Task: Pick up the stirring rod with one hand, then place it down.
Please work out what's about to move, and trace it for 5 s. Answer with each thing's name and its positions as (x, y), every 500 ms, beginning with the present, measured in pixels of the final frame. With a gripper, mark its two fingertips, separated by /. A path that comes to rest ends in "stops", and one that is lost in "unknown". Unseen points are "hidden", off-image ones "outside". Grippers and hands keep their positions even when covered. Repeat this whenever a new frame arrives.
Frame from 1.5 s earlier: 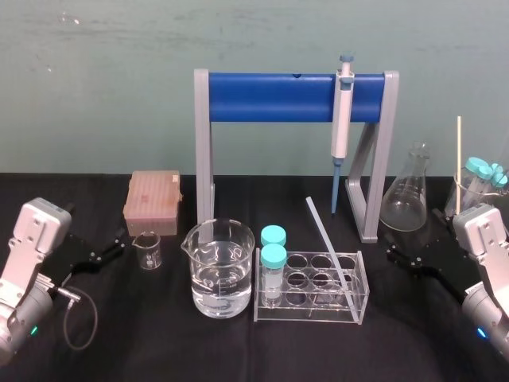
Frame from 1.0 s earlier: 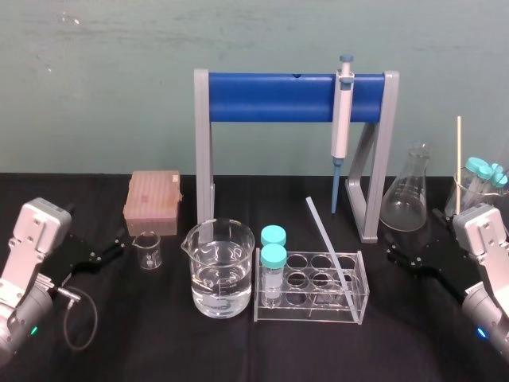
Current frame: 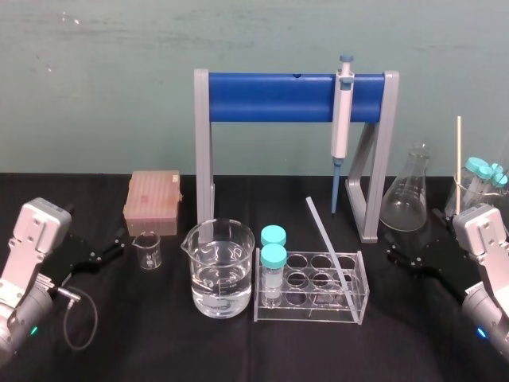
white stirring rod: (333, 259) (333, 259) (333, 259) (333, 259) (333, 259) (333, 259) (333, 259) (333, 259) (334, 259) (336, 257) (338, 245)
robot's right gripper: (386, 238)/(430, 216) (386, 238)/(430, 216) (386, 236)/(430, 213) (360, 225)/(404, 196) (317, 235)/(354, 198) (307, 236)/(339, 208) (305, 238)/(334, 218) (306, 237)/(335, 219) (308, 235)/(332, 220) (316, 231)/(326, 225) (322, 230)/(324, 228)

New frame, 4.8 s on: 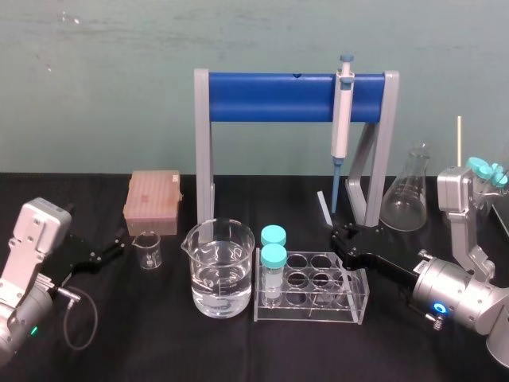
white stirring rod: (338, 256) (339, 228) (340, 199) (340, 170) (355, 194) stops
robot's right gripper: (321, 230)/(324, 228) (322, 230)/(324, 228) (326, 198)/(329, 196) (331, 145)/(334, 143) (343, 171)/(347, 168) stops

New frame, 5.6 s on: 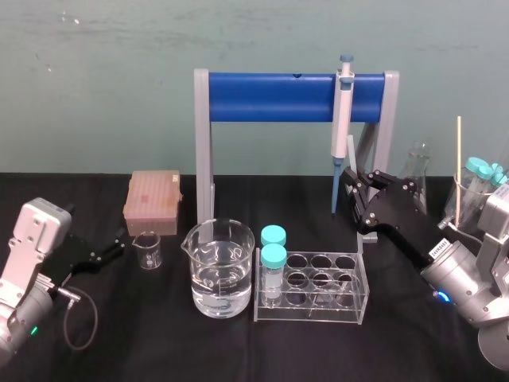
white stirring rod: (355, 197) (355, 197) (353, 202) (346, 213) (338, 224) (341, 228) (339, 240) (338, 247) (338, 247) (334, 259) (334, 259)
robot's right gripper: (344, 172)/(348, 170) (344, 172)/(347, 170) (340, 179)/(343, 176) (322, 197)/(325, 194) (325, 199)/(328, 196) (328, 205)/(331, 202) (327, 217)/(329, 215) (324, 224)/(327, 222) (324, 224)/(327, 221) (315, 227)/(331, 214) (309, 233)/(337, 209)

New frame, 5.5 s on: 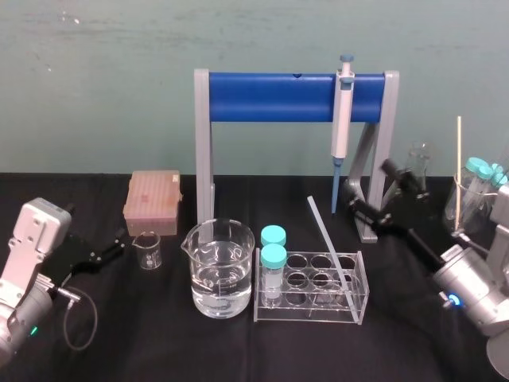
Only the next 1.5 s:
robot's right gripper: (346, 184)/(384, 165) (392, 209)/(433, 205) stops

